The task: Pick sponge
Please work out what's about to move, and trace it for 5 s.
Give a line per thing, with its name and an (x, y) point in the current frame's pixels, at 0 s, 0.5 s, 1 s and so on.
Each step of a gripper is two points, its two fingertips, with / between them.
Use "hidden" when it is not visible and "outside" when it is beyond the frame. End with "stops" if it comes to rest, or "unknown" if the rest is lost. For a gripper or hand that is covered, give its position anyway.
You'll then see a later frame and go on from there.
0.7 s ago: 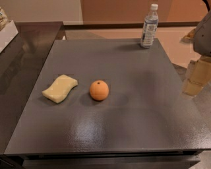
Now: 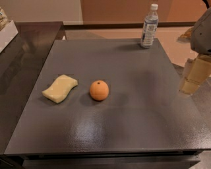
robot gripper: (185, 94)/(180, 40) (167, 92)/(163, 41) (149, 91)/(147, 42) (127, 91)/(126, 45) (102, 92)/(103, 49) (85, 94)/(87, 53) (77, 98)/(79, 60) (71, 101)/(73, 66) (67, 102)/(69, 70) (65, 100)/(65, 76) (63, 93)/(63, 76)

